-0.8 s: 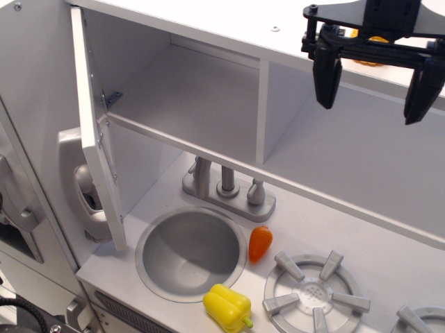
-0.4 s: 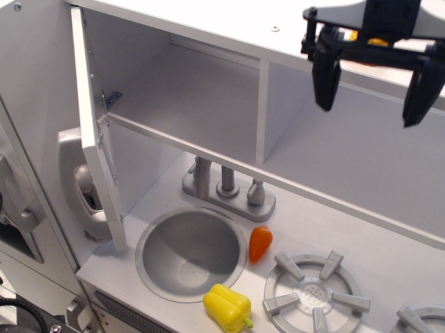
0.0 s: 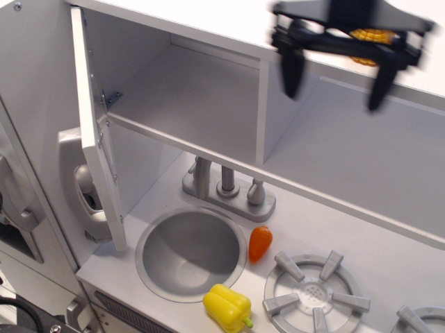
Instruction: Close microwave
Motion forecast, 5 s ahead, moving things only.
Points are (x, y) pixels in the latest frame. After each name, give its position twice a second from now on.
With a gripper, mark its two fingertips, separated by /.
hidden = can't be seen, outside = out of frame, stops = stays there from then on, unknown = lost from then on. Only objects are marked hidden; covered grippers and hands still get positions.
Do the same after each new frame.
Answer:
white toy microwave door: (95, 126) (95, 126) (95, 126) (95, 126) (95, 126) (118, 122) (141, 113) (150, 108) (150, 108) (150, 108) (155, 103)
black robot gripper: (291, 99)/(373, 112) (182, 52)/(255, 60) (92, 54)/(160, 59) (47, 72)/(110, 76) (56, 103)/(119, 106) (92, 101)/(158, 101) (138, 85)/(207, 82) (129, 72)/(195, 71) (70, 82)/(131, 85) (68, 95)/(125, 101) (102, 97)/(158, 103)

